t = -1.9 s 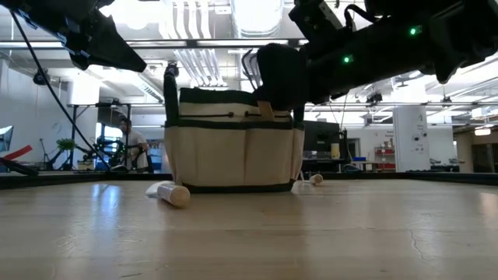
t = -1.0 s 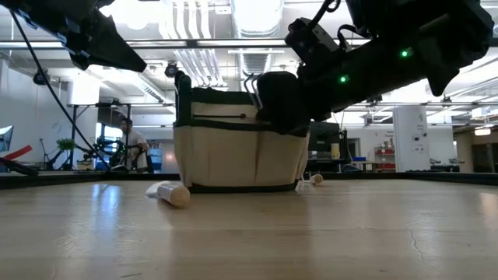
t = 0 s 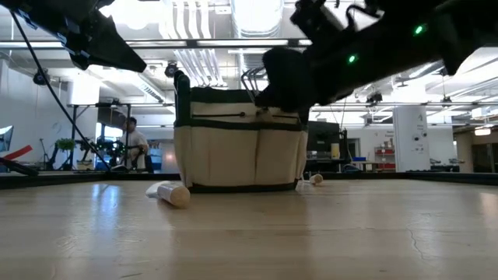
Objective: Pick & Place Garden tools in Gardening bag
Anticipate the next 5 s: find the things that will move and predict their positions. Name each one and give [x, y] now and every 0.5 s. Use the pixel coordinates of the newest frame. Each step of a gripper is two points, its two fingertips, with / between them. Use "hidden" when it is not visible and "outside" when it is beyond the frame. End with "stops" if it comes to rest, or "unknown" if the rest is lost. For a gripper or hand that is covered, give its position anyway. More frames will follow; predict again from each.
beige and green gardening bag: [240, 139] [241, 139] [241, 139] [241, 139] [241, 139] [241, 139] [241, 139] [242, 139] [243, 137] [247, 135] [251, 133]
wooden-handled hand rake: [265, 115] [270, 117] [272, 117] [272, 117] [272, 117] [272, 117] [272, 117] [273, 116] [286, 118] [295, 120] [295, 120]
robot's left gripper: [144, 68]/[145, 66] [144, 68]/[145, 66] [143, 68]/[145, 66] [144, 69]/[146, 67] [144, 103]/[147, 103] [171, 129]/[173, 129] [186, 142]/[187, 142] [192, 151]/[194, 151] [197, 147]/[198, 145] [199, 136]/[199, 133] [205, 134]/[205, 130]
robot's right gripper: [256, 102]/[268, 100] [267, 84]/[276, 83] [294, 77]/[300, 76] [322, 36]/[323, 42] [330, 37]/[329, 43] [329, 99]/[330, 100] [315, 150]/[315, 150] [300, 150]/[300, 150] [297, 153]/[297, 153] [294, 155]/[294, 155] [290, 154]/[290, 154]

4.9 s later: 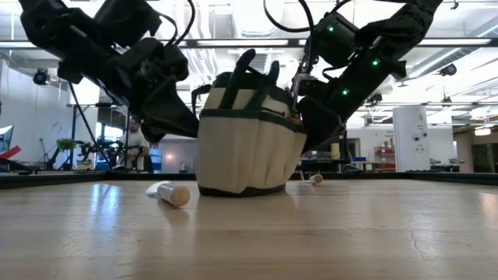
beige and green gardening bag: [250, 133] [253, 132] [257, 131] stops
wooden-handled hand rake: [293, 120] [300, 120] [307, 120] [314, 121] [317, 119] stops
robot's left gripper: [200, 133]/[200, 129] [206, 157]/[206, 154] [183, 126]/[183, 123] [166, 122]/[166, 120] [159, 124]/[159, 121] [153, 127]/[153, 124] [150, 92]/[146, 86] [152, 72]/[133, 66] [163, 121]/[131, 132] [172, 147]/[140, 161] [181, 161]/[146, 180]
robot's right gripper: [291, 156]/[291, 156] [289, 153]/[289, 153] [300, 148]/[300, 148] [321, 151]/[321, 151] [350, 143]/[350, 143] [372, 137]/[372, 137] [382, 140]/[382, 140] [377, 137]/[377, 137] stops

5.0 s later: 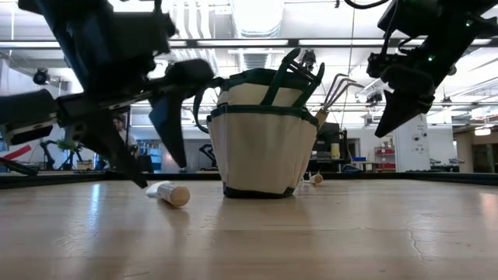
wooden-handled trowel: [167, 193] [167, 193] [165, 195] [152, 195] [149, 166] [167, 77] [173, 48] [174, 38] [179, 32] [193, 44] [207, 56]
robot's left gripper: [181, 161]/[146, 180] [192, 179]/[153, 199] [181, 198]/[153, 212] [171, 216]/[159, 222] [179, 171]/[167, 175] [210, 41]/[201, 39] outside outside outside [186, 12]/[187, 7] [210, 11]/[210, 6]
robot's right gripper: [377, 137]/[377, 137] [376, 136]/[376, 136] [375, 135]/[375, 135] [374, 134]/[374, 134] [374, 134]/[374, 134] [373, 134]/[373, 134] [371, 132]/[371, 132] [366, 129]/[366, 129] [358, 123]/[358, 123] stops

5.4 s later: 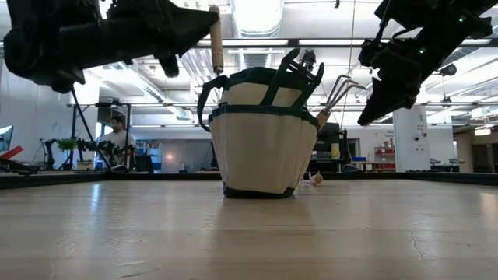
wooden-handled trowel: [218, 66] [213, 76] [213, 82] [212, 90] [211, 86] [211, 91] [214, 97] [204, 107] [196, 114] stops
robot's left gripper: [215, 23]/[215, 19] [212, 31]/[212, 27] [214, 38]/[214, 35] [214, 42]/[214, 40] [213, 34]/[211, 31] [216, 51]/[215, 50] [223, 55]/[221, 54] [224, 52]/[222, 50] [228, 54]/[223, 44] [219, 24]/[214, 3] outside

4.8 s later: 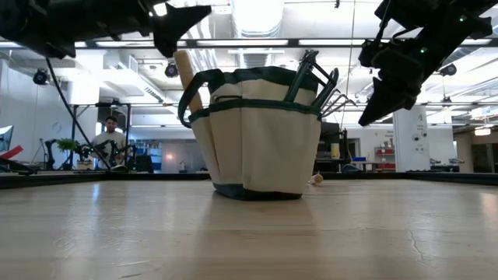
wooden-handled pronged garden tool: [311, 179] [311, 179] [311, 179] [311, 179] [311, 179] [311, 179] [311, 179] [311, 179] [313, 179] [318, 179] [325, 179]
robot's left gripper: [210, 11]/outside outside outside outside stops
robot's right gripper: [360, 125]/[360, 125] [378, 137]/[378, 137] [384, 141]/[384, 141] [373, 142]/[373, 142] [330, 124]/[330, 124] [312, 152]/[312, 152] [308, 157]/[311, 158] [306, 159]/[319, 164] [308, 182]/[320, 186] [316, 186]/[324, 189] [329, 189]/[335, 189]

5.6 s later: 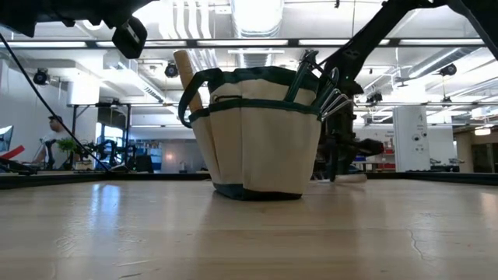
wooden-handled pronged garden tool: [333, 179] [321, 153] [321, 122] [291, 57] [276, 37] [266, 30] [281, 22] [282, 11] [268, 18] [254, 25] [240, 33]
robot's right gripper: [332, 182]/[335, 183] [327, 160]/[331, 161] [323, 127]/[326, 129] [294, 63]/[296, 66] [264, 26]/[266, 30] [262, 23]/[263, 27] [279, 9]/[278, 13] outside/[280, 1] [260, 5]/[260, 9] [232, 16]/[233, 21] [235, 25]/[235, 29]

